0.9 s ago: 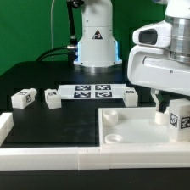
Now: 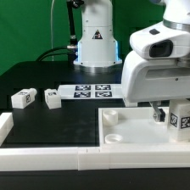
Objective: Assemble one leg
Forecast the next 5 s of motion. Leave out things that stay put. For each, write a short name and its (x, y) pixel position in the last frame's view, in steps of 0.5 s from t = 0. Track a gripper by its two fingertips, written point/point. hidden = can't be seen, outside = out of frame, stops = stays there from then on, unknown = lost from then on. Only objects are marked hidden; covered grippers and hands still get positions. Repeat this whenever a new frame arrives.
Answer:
gripper: (162, 120)/outside (171, 119)/(188, 118) (177, 116)/outside (181, 114)/outside (166, 112)/outside (162, 117)/outside (172, 118)/(188, 117) (174, 117)/outside (176, 114)/outside (173, 113)/outside (162, 116)/outside

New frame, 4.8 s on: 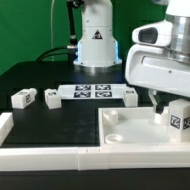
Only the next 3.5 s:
white square tabletop: (144, 131) (144, 131) (144, 131) (143, 130) (138, 125) (126, 117) (127, 125) (127, 125)
white table leg with tags: (180, 123) (180, 123) (180, 123) (179, 123) (174, 121) (157, 118) (155, 119) (155, 119)
gripper: (163, 113)/outside (166, 117)/outside (166, 119)/outside (172, 117)/(185, 114) (171, 114)/(188, 117) (156, 109)/(170, 117) (146, 106)/(166, 119) (143, 104)/(170, 122)

